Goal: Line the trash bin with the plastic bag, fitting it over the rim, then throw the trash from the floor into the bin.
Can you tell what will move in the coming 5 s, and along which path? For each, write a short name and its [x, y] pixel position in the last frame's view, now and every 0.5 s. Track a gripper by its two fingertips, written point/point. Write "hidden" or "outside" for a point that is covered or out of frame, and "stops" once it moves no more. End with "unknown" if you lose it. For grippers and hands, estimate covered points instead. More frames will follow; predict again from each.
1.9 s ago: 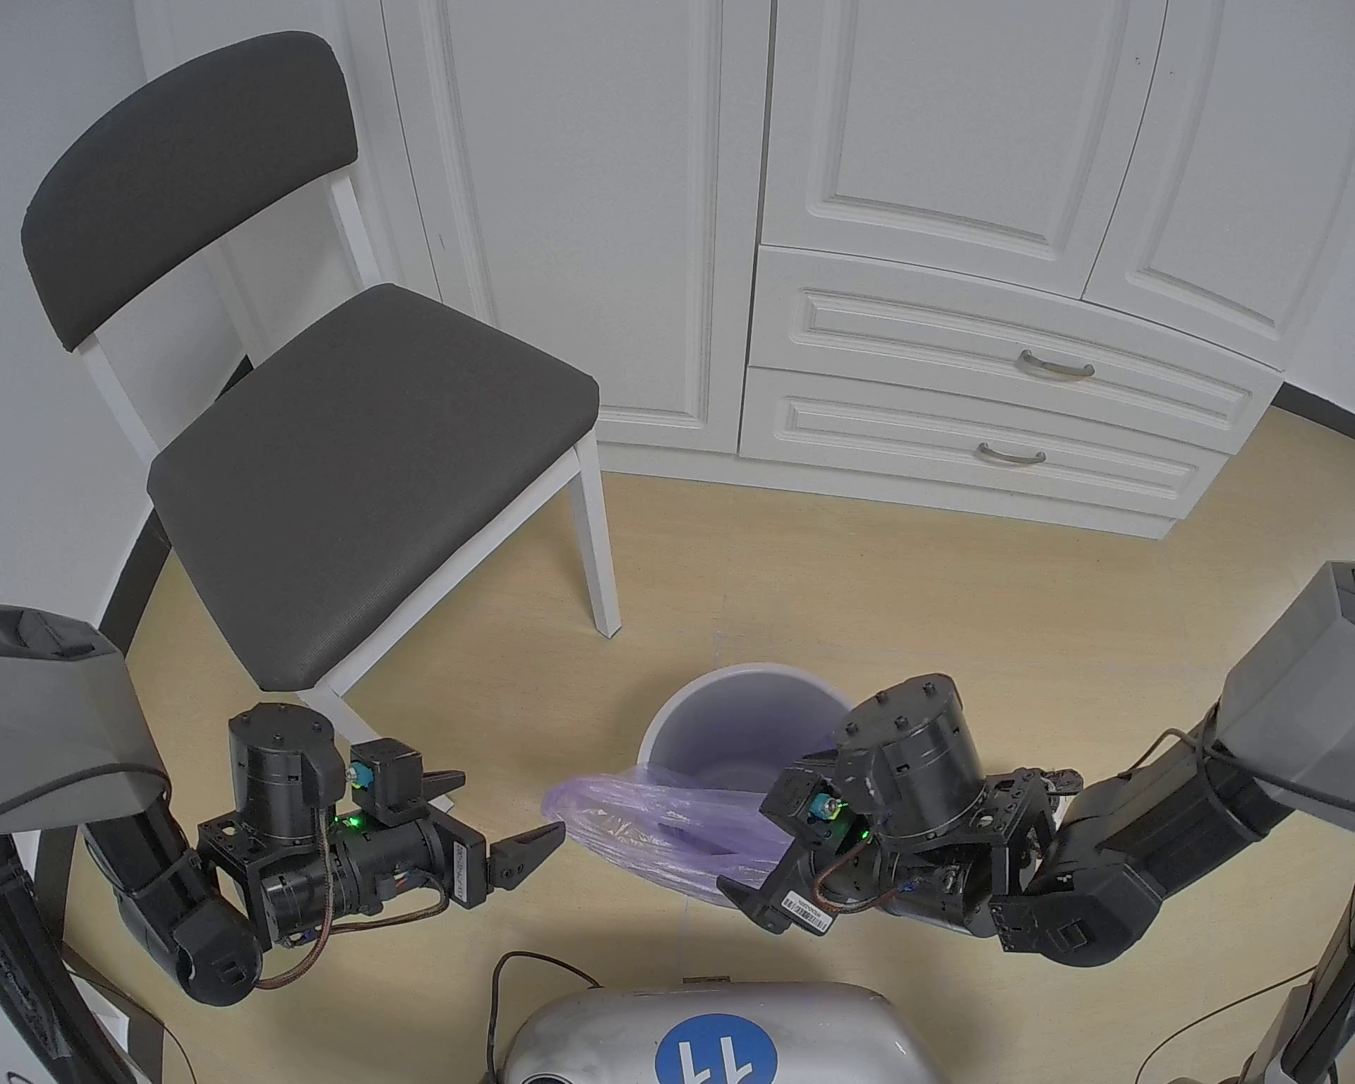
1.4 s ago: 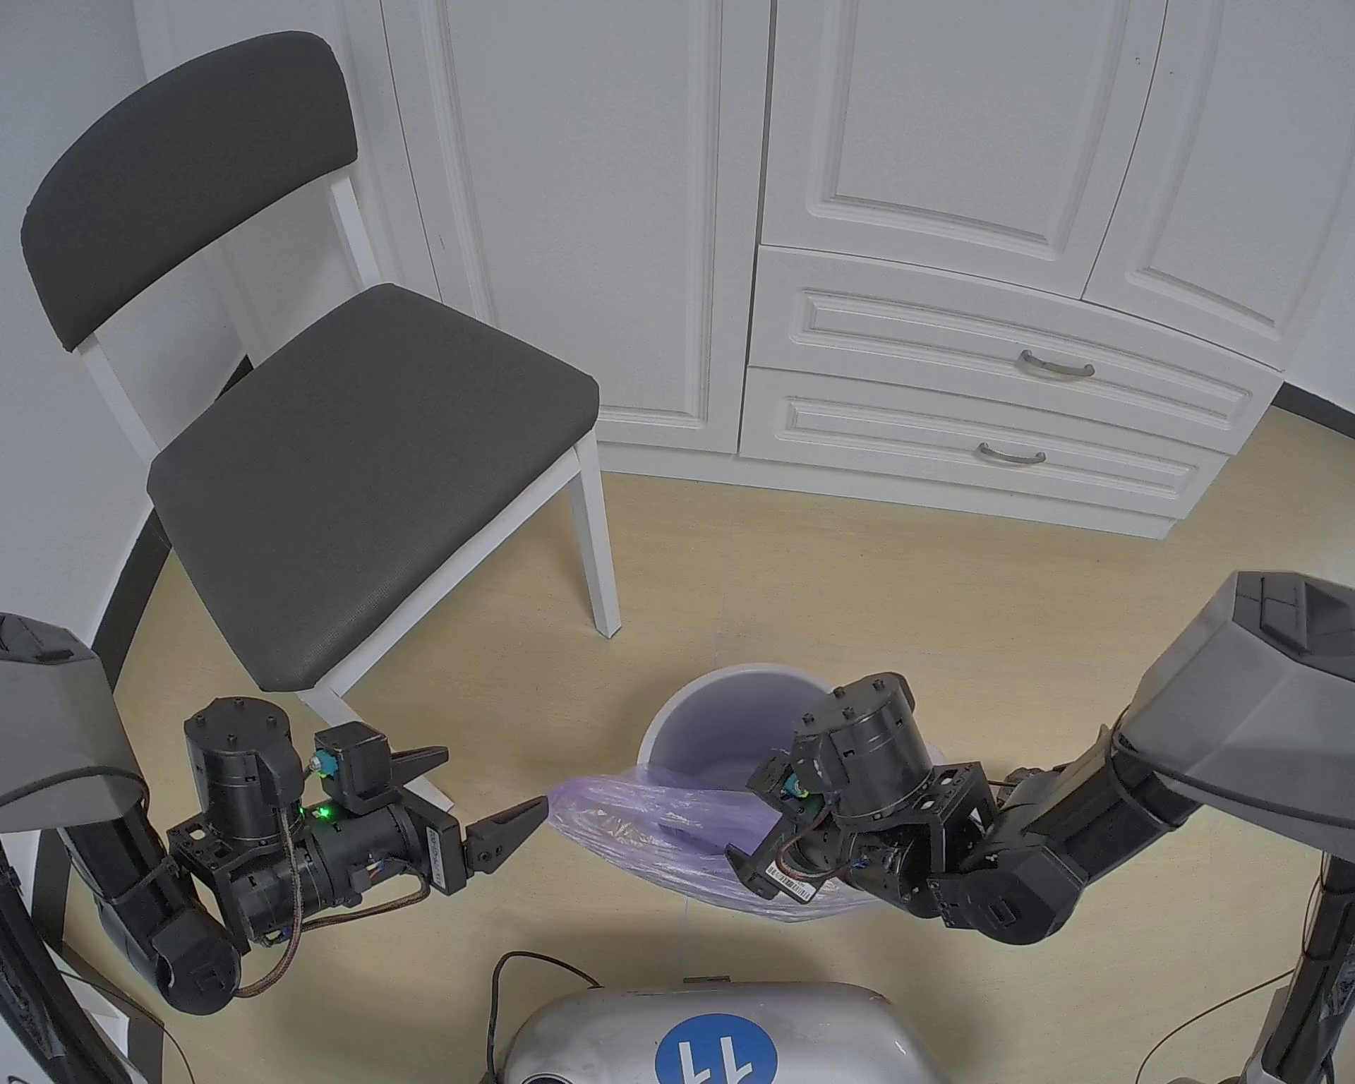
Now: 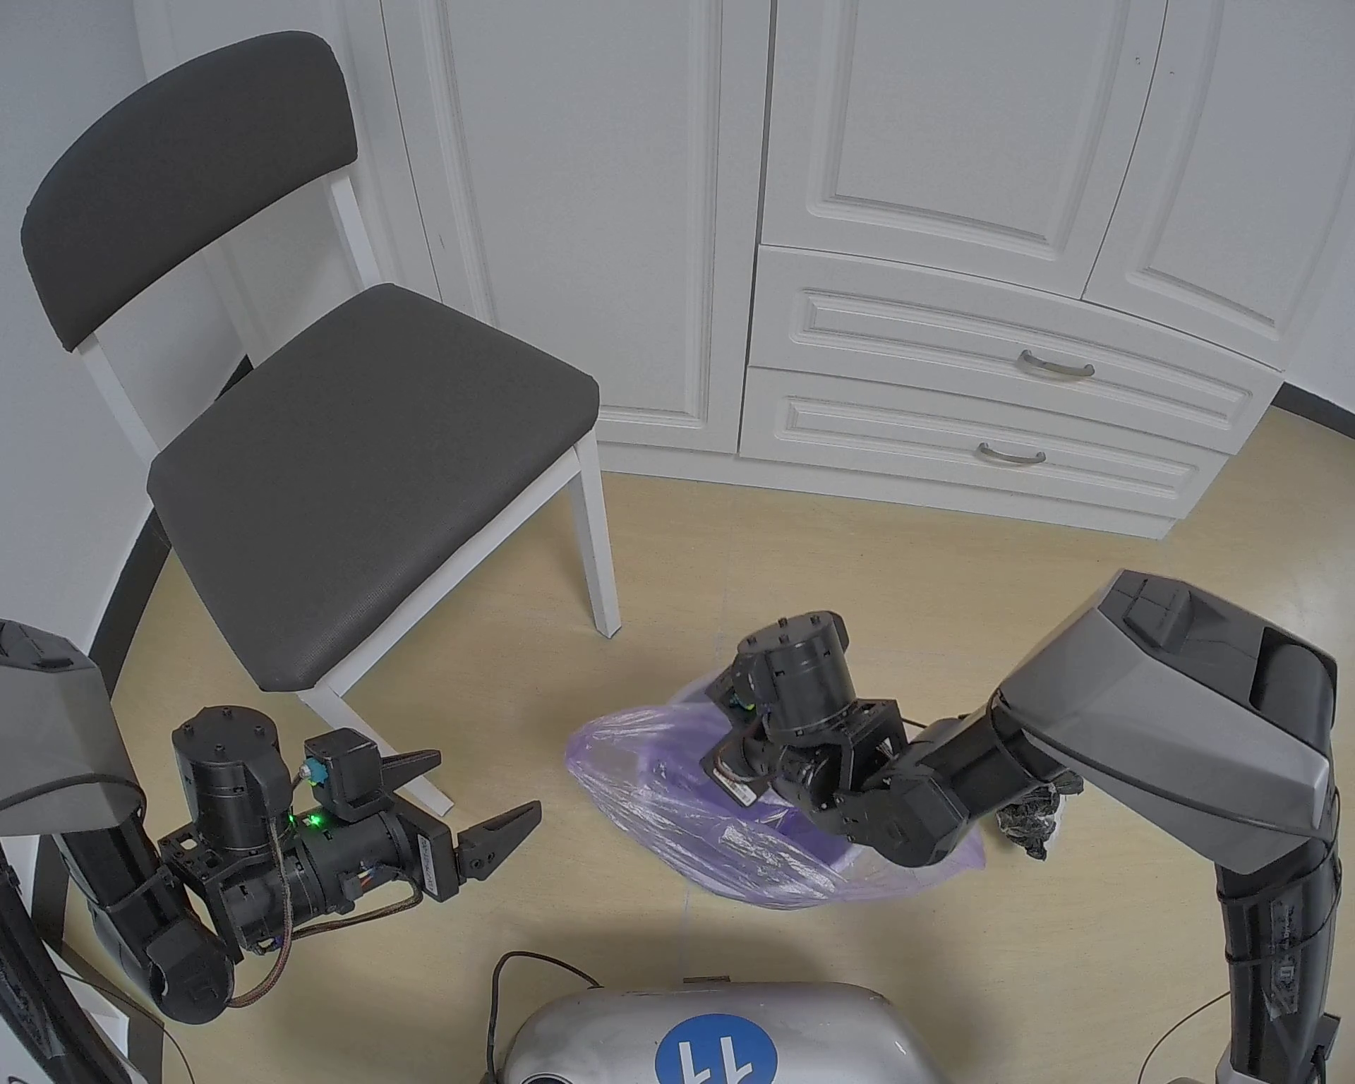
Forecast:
purple plastic bag: [764, 805] [770, 786] [766, 787] [762, 791] [762, 790] [764, 782] [767, 769] [771, 756] [765, 777] stops
robot's left gripper: [438, 758]/[535, 806] [440, 760]/[537, 810] [439, 760]/[537, 812] [443, 771]/[540, 825] [446, 782]/[544, 839] [448, 789]/[545, 848] [451, 796]/[547, 853] [454, 802]/[550, 860] [469, 773]/[565, 827] [487, 749]/[590, 785] [448, 736]/[556, 770]
robot's right gripper: [738, 711]/[742, 707] [724, 607]/[728, 604] [681, 642]/[761, 581] [776, 742]/[854, 654] [794, 804]/[868, 718] [846, 682]/[850, 678] [840, 613]/[845, 611] [825, 605]/[852, 593] [834, 675]/[927, 619] [858, 702]/[959, 664] [883, 723]/[971, 682]

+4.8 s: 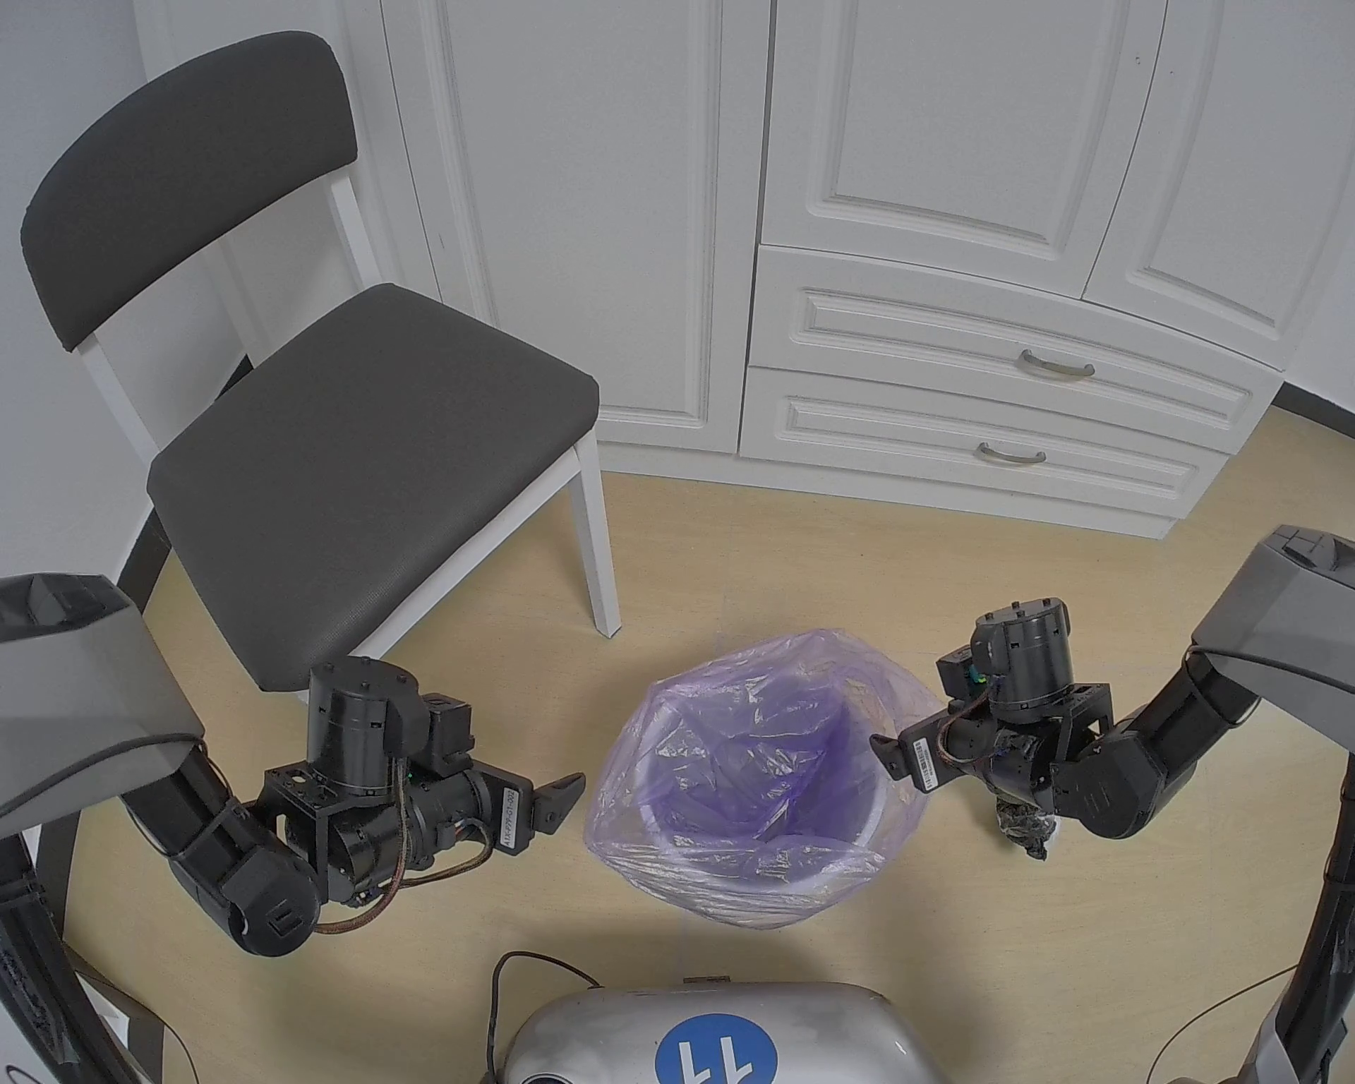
robot's left gripper: [472, 742]/[578, 777] [428, 715]/[539, 745] [414, 707]/[525, 735] [470, 670]/[582, 700] [554, 690]/[657, 723] [536, 755]/[632, 802] [485, 811]/[578, 868] [485, 802]/[577, 855] [434, 794]/[529, 855] [416, 778]/[513, 840] [424, 772]/[521, 833]
robot's right gripper: [879, 739]/[970, 692] [854, 687]/[941, 660] [802, 601]/[883, 610] [799, 642]/[877, 653] [785, 628]/[874, 632] [804, 702]/[900, 669] [789, 752]/[886, 698] [734, 792]/[827, 734] [704, 892]/[782, 811] [699, 953]/[767, 870] [738, 915]/[809, 839]

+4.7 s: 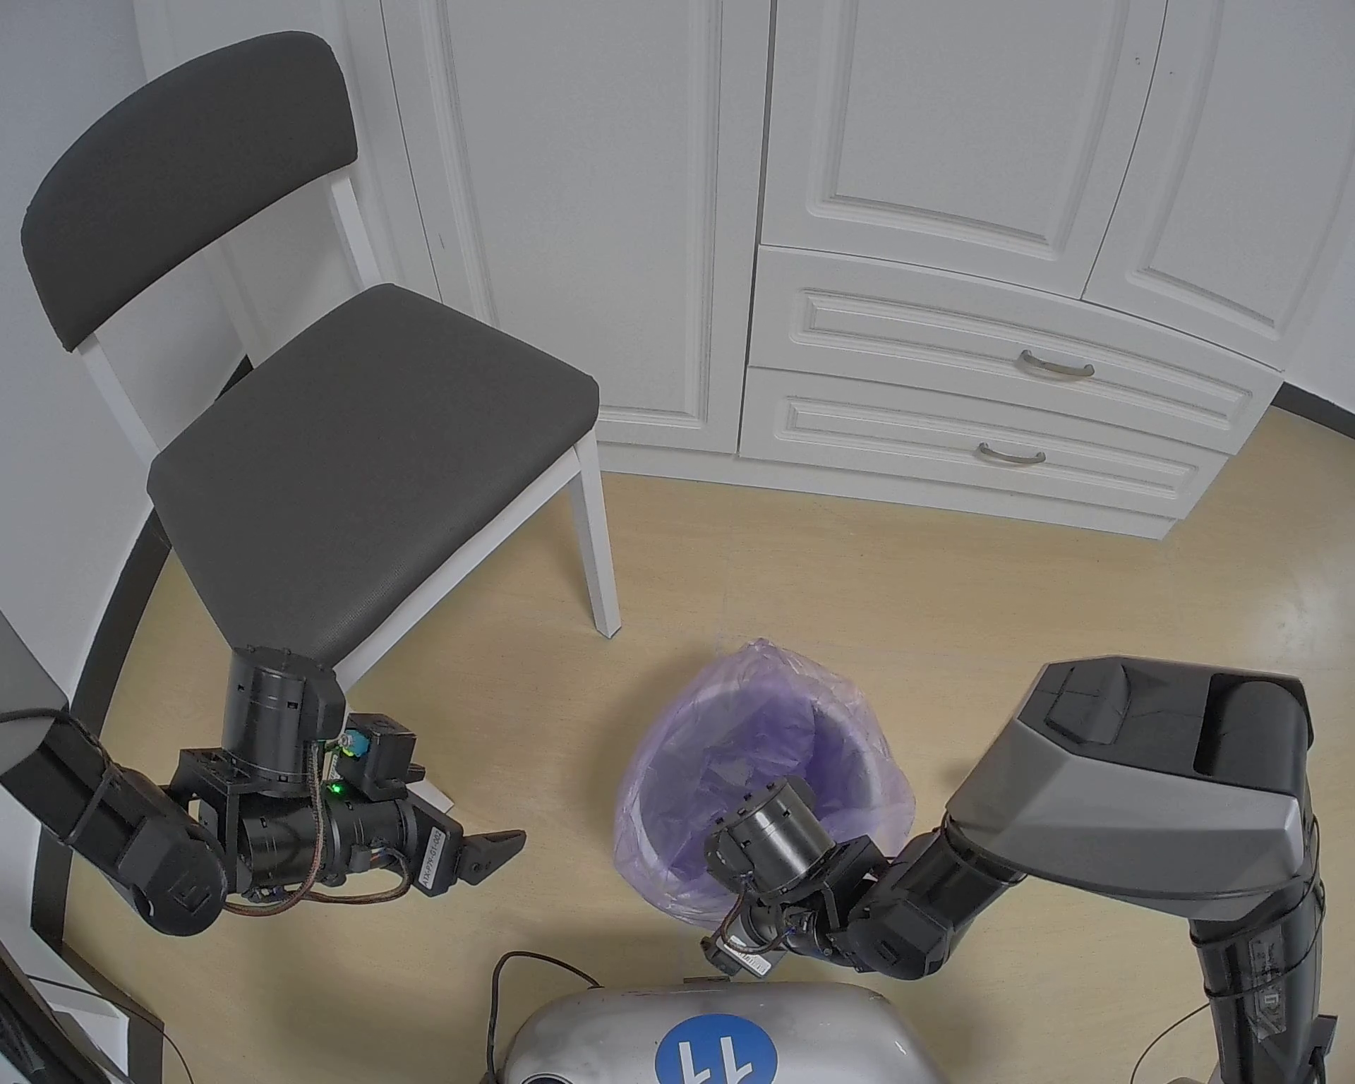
purple plastic bag: [762, 792] [773, 771] [788, 735] [781, 752] [774, 769] [769, 783] [765, 787] [755, 794] [752, 792] [756, 785] [761, 777]
white trash bin: [760, 794] [764, 783] [777, 766] [771, 775] [765, 785] stops
robot's left gripper: [422, 773]/[519, 834] [423, 776]/[520, 837] [417, 777]/[514, 837] [418, 781]/[515, 842] [432, 786]/[528, 848] [409, 784]/[502, 845] [352, 759]/[440, 807] [349, 770]/[438, 819] stops
robot's right gripper: [710, 940]/[779, 859] [750, 888]/[823, 816] [766, 859]/[839, 793] [759, 897]/[832, 824] [773, 956]/[843, 873] [718, 866]/[800, 783] [697, 862]/[774, 788] [670, 891]/[741, 815] [651, 868]/[726, 790] [664, 886]/[732, 805] [681, 885]/[742, 803]

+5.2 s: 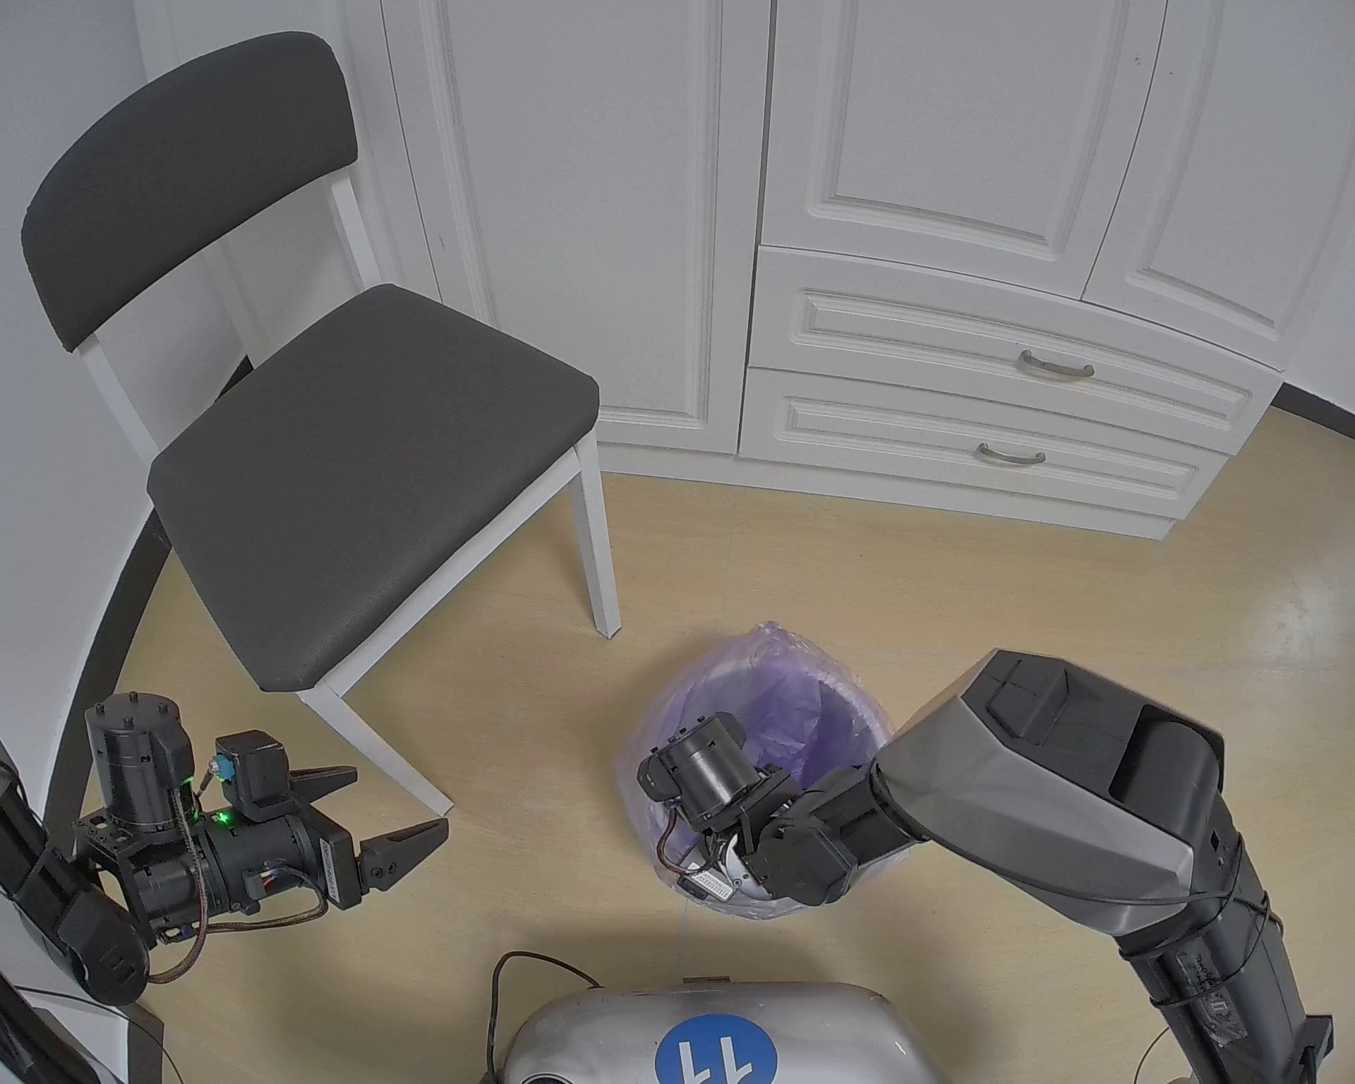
white trash bin: [762, 783] [762, 775] [758, 773] [754, 771] [773, 747] [770, 751] stops
robot's left gripper: [354, 774]/[443, 824] [356, 776]/[444, 824] [356, 772]/[445, 822] [358, 774]/[446, 823] [359, 774]/[447, 823] [377, 799]/[465, 851] [379, 792]/[467, 846] [377, 791]/[466, 845] [379, 791]/[468, 843] [384, 800]/[472, 853] [388, 795]/[480, 845]
robot's right gripper: [696, 862]/[757, 782] [682, 846]/[742, 768] [626, 835]/[686, 759] [614, 784]/[683, 716] [651, 707]/[731, 654] [581, 733]/[667, 675] [691, 677]/[780, 617] [736, 651]/[822, 601] [723, 613]/[814, 585] [720, 580]/[811, 563] [825, 612]/[830, 611]

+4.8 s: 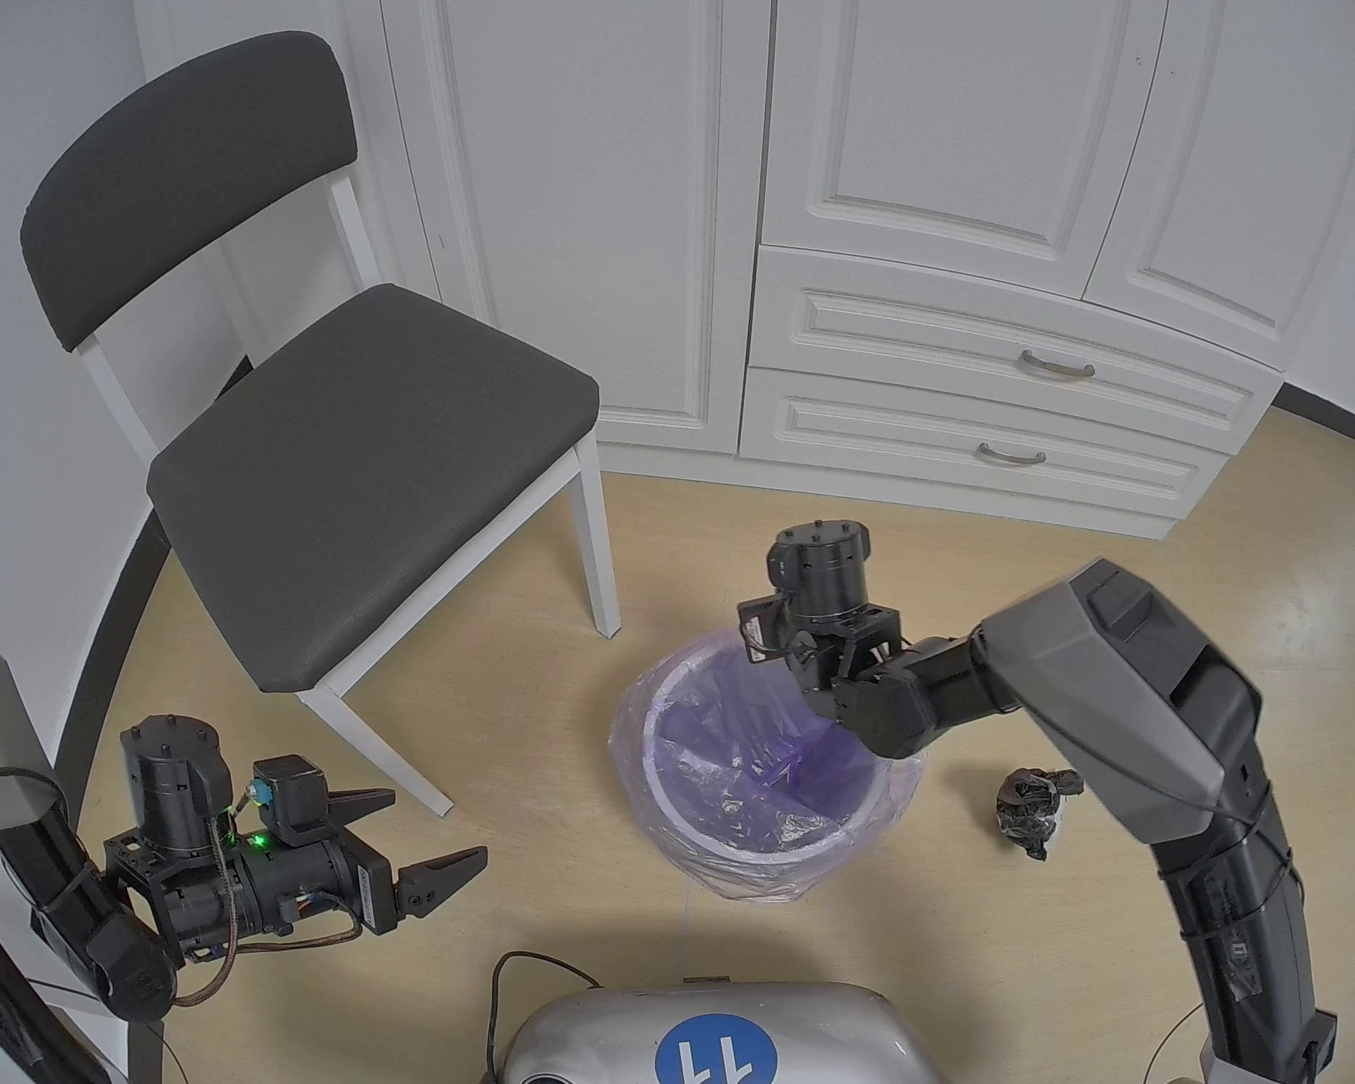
purple plastic bag: [764, 760] [764, 759] [764, 758] [764, 758] [761, 756] [755, 755] [749, 754] [748, 754] [746, 754] [742, 751] [732, 736]
white trash bin: [764, 756] [764, 756] [764, 756] [764, 756] [764, 756] [763, 757] [762, 758] [761, 756] [759, 755] [755, 752] [742, 740]
robot's left gripper: [392, 797]/[481, 851] [353, 771]/[449, 813] [260, 722]/[357, 742] [267, 710]/[368, 733] [296, 686]/[403, 717] [266, 678]/[375, 702] [237, 680]/[343, 697] [225, 677]/[330, 687] [219, 678]/[323, 683] [218, 676]/[323, 681] [213, 665]/[318, 670]
robot's right gripper: [787, 591]/[796, 588] [902, 674]/[909, 671] [936, 732]/[1010, 689] [903, 755]/[970, 719] [874, 699]/[936, 670] [822, 673]/[886, 655] [803, 584]/[870, 579] [849, 569]/[922, 550] [913, 740]/[964, 704] [867, 769]/[911, 745] [853, 717]/[902, 696]

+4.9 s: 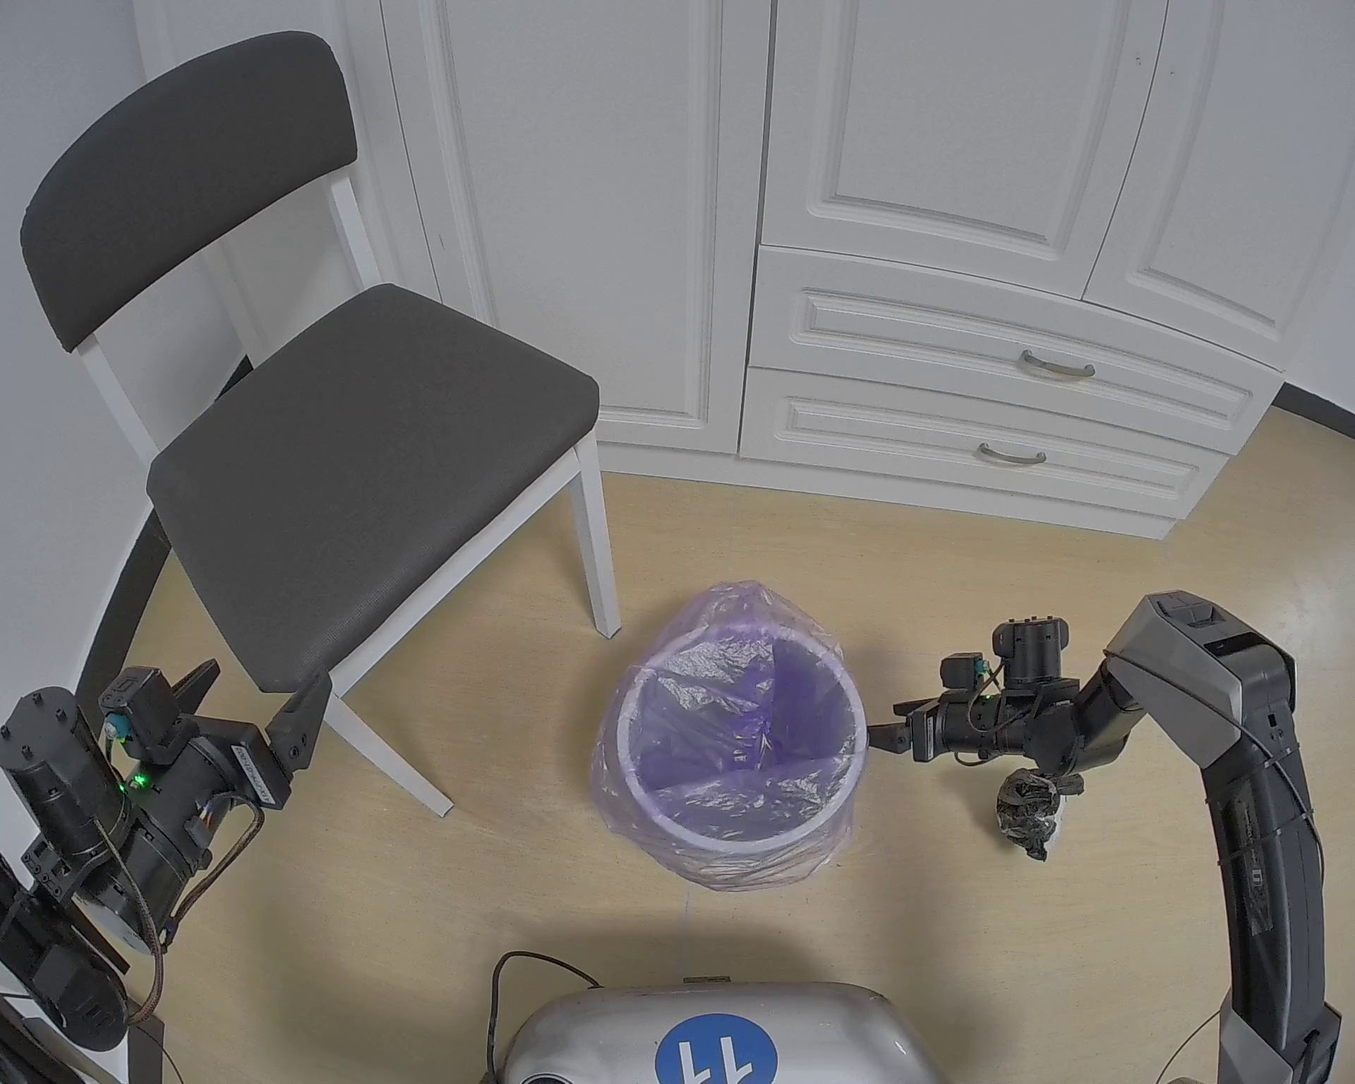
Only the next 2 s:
purple plastic bag: [730, 739] [737, 724] [737, 724] [728, 718] [719, 712]
white trash bin: [741, 743] [747, 726] [747, 726] [738, 718] [728, 710]
robot's left gripper: [216, 668]/[321, 674] [201, 654]/[306, 657] [195, 646]/[298, 646] [218, 652]/[319, 654] [260, 672]/[364, 685]
robot's right gripper: [853, 731]/[898, 709] [836, 644]/[887, 648] [849, 649]/[903, 658] [884, 735]/[942, 723] [846, 753]/[902, 730]

